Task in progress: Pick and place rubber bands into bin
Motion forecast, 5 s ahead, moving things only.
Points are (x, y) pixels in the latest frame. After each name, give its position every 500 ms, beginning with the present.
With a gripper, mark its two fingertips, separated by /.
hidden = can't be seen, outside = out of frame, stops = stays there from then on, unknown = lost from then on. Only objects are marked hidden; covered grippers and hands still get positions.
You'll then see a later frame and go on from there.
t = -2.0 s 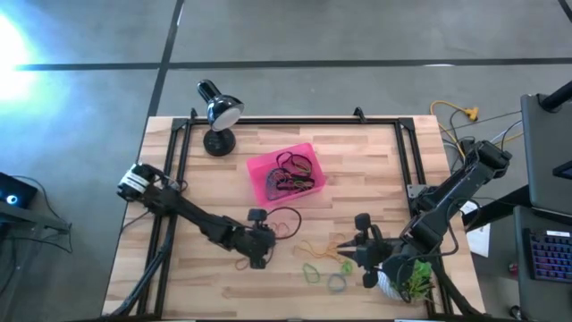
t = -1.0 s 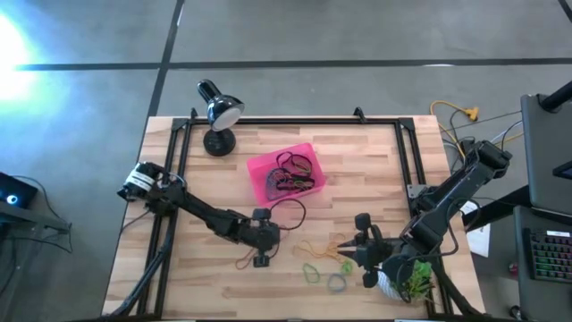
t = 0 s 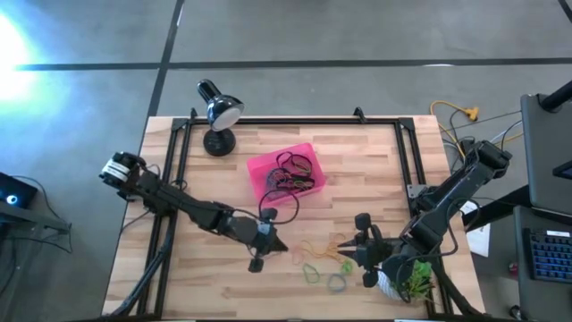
red rubber band: (297, 256) (282, 266) (274, 266) stops
pink rubber band: (294, 252) (288, 258) (292, 220) (292, 188) (288, 184) stops
robot's left gripper: (288, 250)/(288, 250) (286, 260)/(286, 260) (292, 221)/(292, 221) (289, 183)/(289, 183) (283, 178)/(284, 183) (283, 220)/(282, 228) (276, 244)/(273, 252) stops
robot's right gripper: (338, 250)/(337, 247) (338, 250)/(338, 247) (338, 250)/(338, 247) (338, 250)/(338, 246) (338, 250)/(338, 246) (331, 250)/(331, 247) (330, 274)/(329, 271) (334, 275)/(333, 273) (337, 278)/(336, 277) (332, 277)/(332, 277) (317, 261)/(317, 261)

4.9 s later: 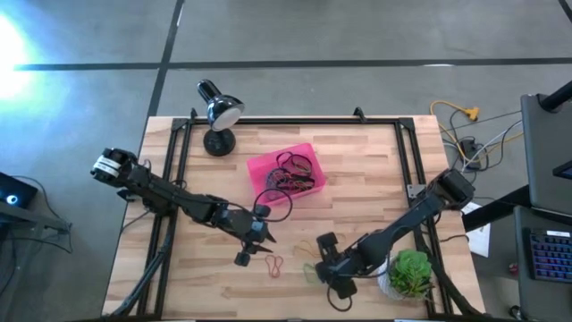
robot's left gripper: (276, 243)/(273, 251) (271, 242)/(268, 250) (264, 243)/(261, 251) (263, 243)/(261, 251) (264, 244)/(262, 251) (267, 249)/(266, 256) (270, 252)/(268, 259) (277, 255)/(274, 263) (280, 255)/(276, 262) (282, 258)/(278, 265) (274, 256)/(271, 263)
robot's right gripper: (323, 268)/(323, 268) (304, 230)/(304, 230) (299, 180)/(299, 180) (302, 166)/(302, 166) (301, 171)/(303, 164) (312, 189)/(312, 181) (335, 221)/(334, 214) (348, 237)/(348, 232) (350, 242)/(350, 238) stops

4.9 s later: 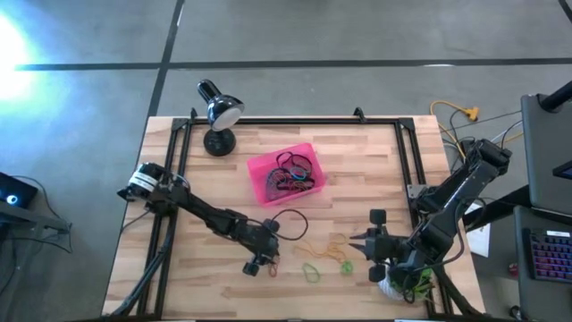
red rubber band: (273, 266) (271, 266) (273, 258) (280, 225) (281, 192) (280, 184) stops
robot's left gripper: (275, 257)/(272, 264) (268, 259)/(267, 261) (272, 259)/(272, 259) (283, 217)/(283, 217) (279, 185)/(279, 185) (277, 181)/(278, 184) (276, 177)/(277, 182) (269, 193)/(270, 199) (267, 205)/(266, 211) stops
robot's right gripper: (349, 242)/(349, 239) (349, 242)/(349, 239) (349, 242)/(349, 239) (349, 242)/(349, 239) (349, 242)/(349, 239) (349, 242)/(350, 239) (348, 235)/(349, 231) (335, 238)/(335, 234) (332, 241)/(331, 235) (333, 242)/(332, 237) (332, 242)/(332, 242)

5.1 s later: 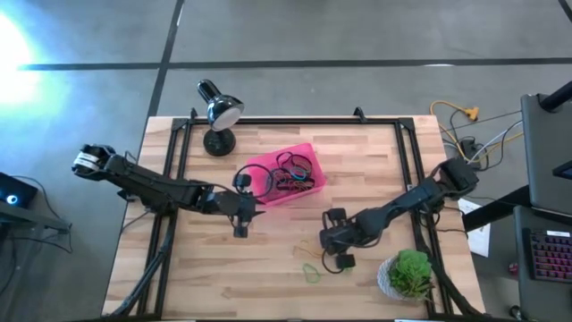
orange rubber band: hidden (326, 235) (318, 209) (301, 180) (296, 179) (299, 180) stops
robot's right gripper: (331, 241)/(331, 241) (322, 228)/(322, 228) (316, 199)/(316, 199) (306, 163)/(306, 163) (297, 165)/(297, 164) (298, 181)/(298, 173) (313, 232)/(311, 223) (311, 260)/(309, 252) (307, 268)/(305, 262) (307, 265)/(307, 265) (305, 247)/(305, 247)

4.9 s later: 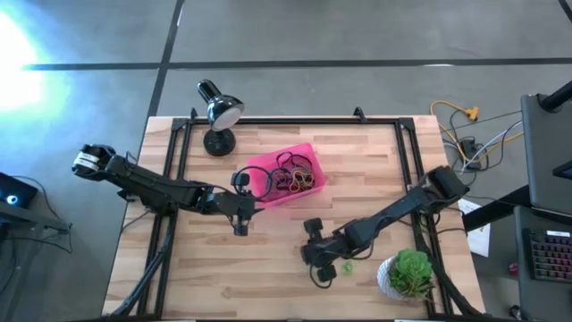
robot's left gripper: (264, 201)/(264, 207) (264, 201)/(264, 207) (264, 201)/(264, 207) (263, 202)/(263, 207) (263, 202)/(263, 207) (263, 202)/(263, 207) (275, 222)/(273, 228) (296, 244)/(294, 249) (313, 254)/(311, 258) (317, 248)/(314, 253) (318, 250)/(316, 254)
robot's right gripper: (305, 253)/(305, 253) (301, 205)/(301, 205) (302, 168)/(302, 168) (302, 165)/(302, 165) (297, 172)/(298, 168) (304, 189)/(304, 182) (321, 226)/(320, 220) (337, 231)/(337, 226) (345, 228)/(345, 224) stops

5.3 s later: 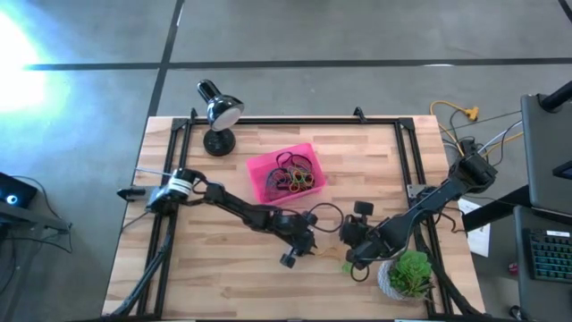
thin orange rubber band: (317, 251) (313, 250) (301, 250) (299, 250) (299, 250) (298, 250) (298, 250) (294, 249) (290, 248) hidden hidden
robot's left gripper: (317, 249)/(314, 253) (309, 251)/(307, 255) (293, 253)/(291, 257) (299, 253)/(297, 258) (306, 255)/(303, 259) (307, 251)/(304, 255) (307, 247)/(305, 252) (296, 245)/(294, 250) (285, 254)/(283, 258) (280, 257)/(280, 258) (288, 256)/(288, 256)

